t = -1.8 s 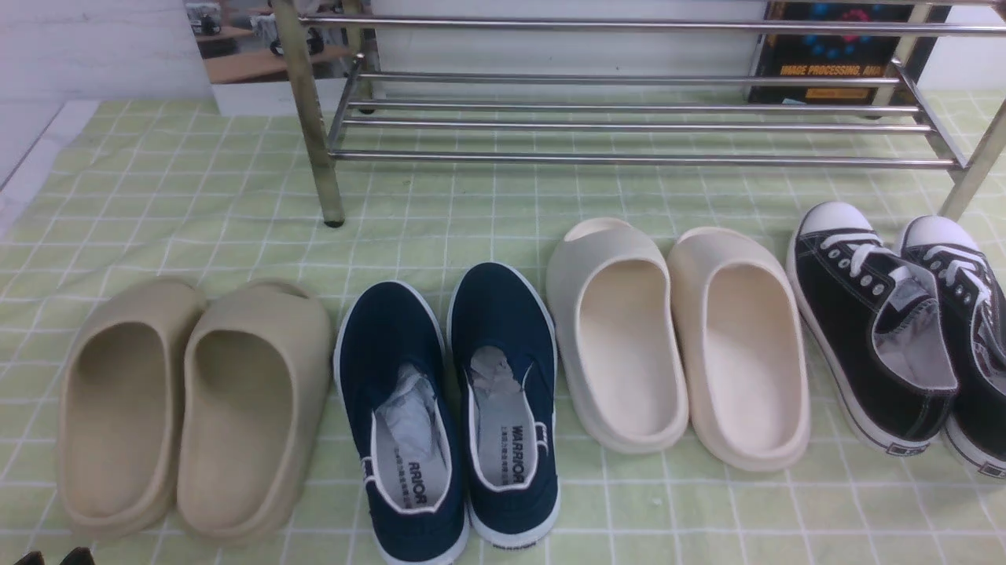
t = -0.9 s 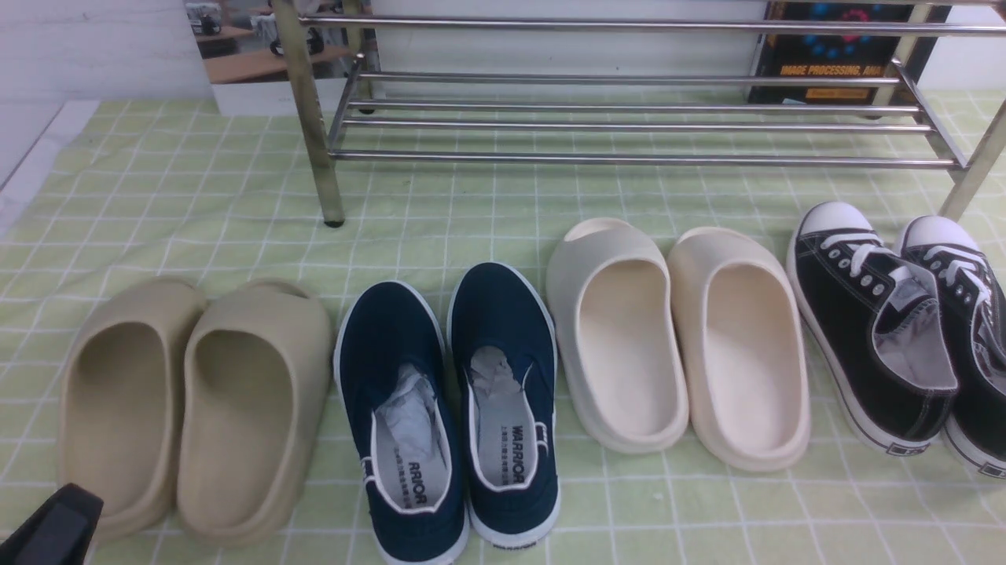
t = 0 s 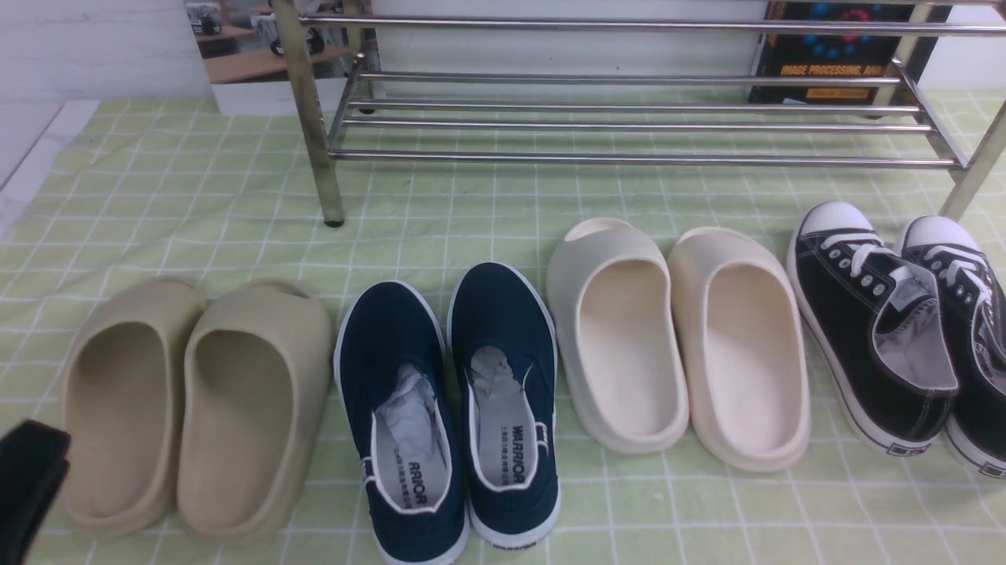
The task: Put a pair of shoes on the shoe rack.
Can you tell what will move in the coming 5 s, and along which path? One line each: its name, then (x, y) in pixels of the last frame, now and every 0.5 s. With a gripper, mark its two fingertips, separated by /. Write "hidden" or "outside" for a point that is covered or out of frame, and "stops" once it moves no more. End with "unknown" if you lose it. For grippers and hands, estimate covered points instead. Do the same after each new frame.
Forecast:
navy slip-on shoe: (401, 421) (401, 421) (401, 421) (401, 421) (399, 421) (395, 422) (399, 305) (409, 201) (422, 160) (438, 125) (431, 98)
robot's left gripper: (61, 477)/(54, 450) (65, 451)/(65, 451) (253, 453)/(256, 454) (354, 456)/(426, 453) (363, 492)/(410, 488) (372, 492)/(375, 491) (361, 377)/(365, 377) (351, 244)/(354, 243) (404, 189)/(407, 189) (418, 163)/(421, 162) (412, 139)/(414, 138)

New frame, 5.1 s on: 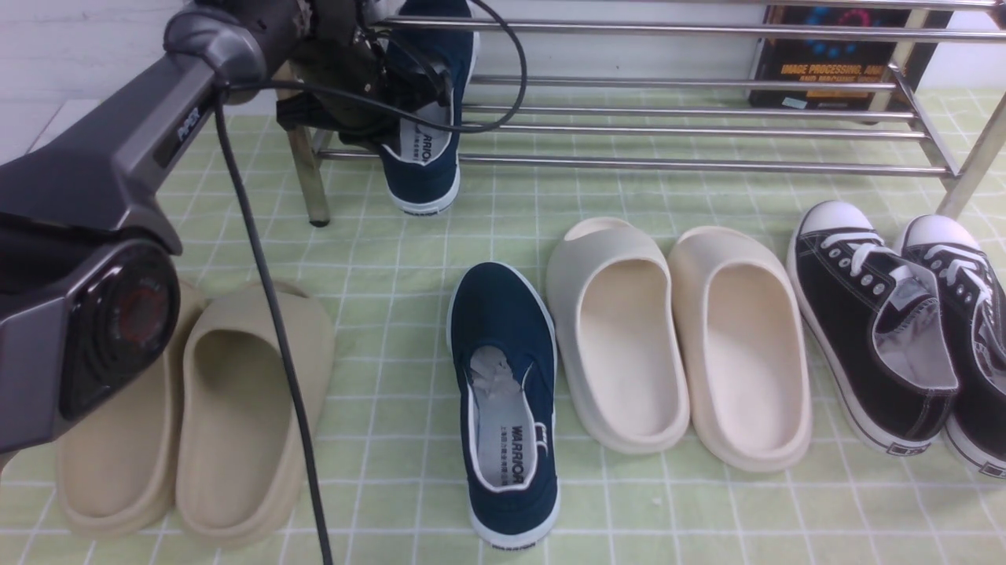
navy slip-on shoe: (428, 97) (421, 126) (421, 127) (421, 127) (421, 126) (420, 116) stops
robot's left gripper: (407, 138)/(410, 137) (395, 134)/(408, 131) (362, 82)/(392, 76) (371, 58)/(371, 58) (425, 209)/(425, 209) (426, 182)/(426, 182) (440, 165)/(440, 165) (405, 132)/(432, 128) (333, 29)/(387, 23) (376, 385)/(426, 392) (470, 445)/(513, 442)

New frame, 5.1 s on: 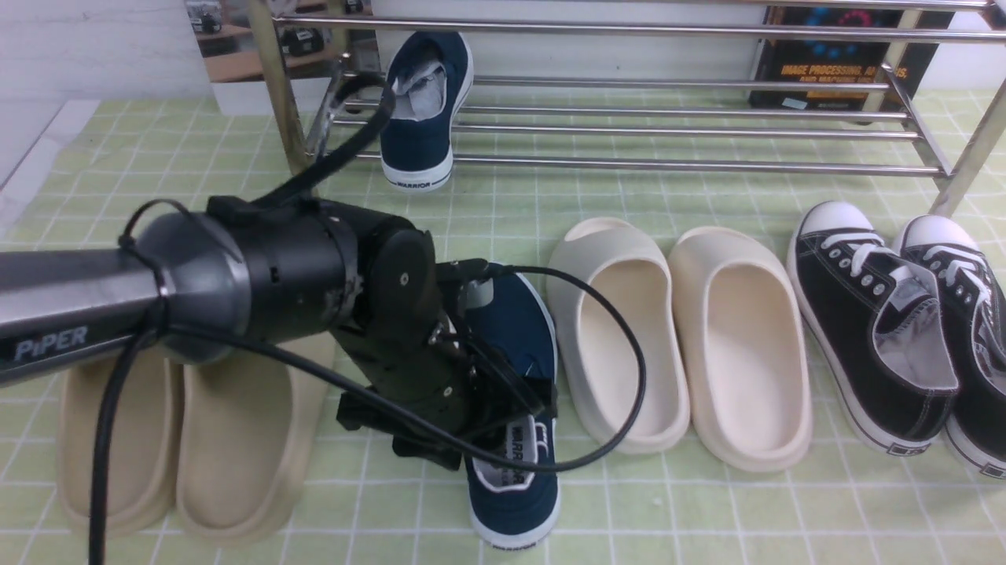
navy slip-on shoe: (505, 403) (506, 402) (509, 285) (513, 195) (517, 144) (517, 105) (508, 113) (514, 132) (514, 132) (514, 132) (513, 122)
robot's left gripper: (474, 455)/(516, 452) (490, 460)/(491, 460) (517, 297)/(518, 297) (481, 210)/(482, 210) (502, 180)/(503, 179) (503, 145)/(503, 145) (499, 150)/(501, 149) (490, 109)/(516, 101) (438, 56)/(443, 55) (528, 227)/(528, 227) (517, 169)/(517, 169)

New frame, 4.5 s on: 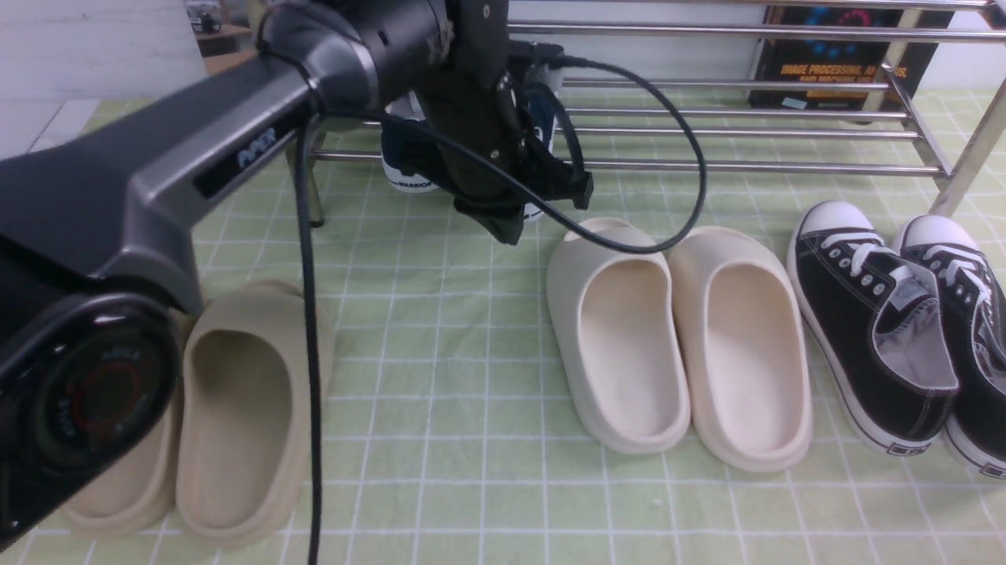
navy slip-on shoe: (514, 132) (513, 122) (513, 112) stops
robot's left gripper: (528, 227)/(528, 227) (517, 169)/(517, 169) (508, 150)/(508, 150) outside outside outside outside (48, 452)/(48, 452) (56, 527)/(56, 527) (72, 563)/(72, 563) outside

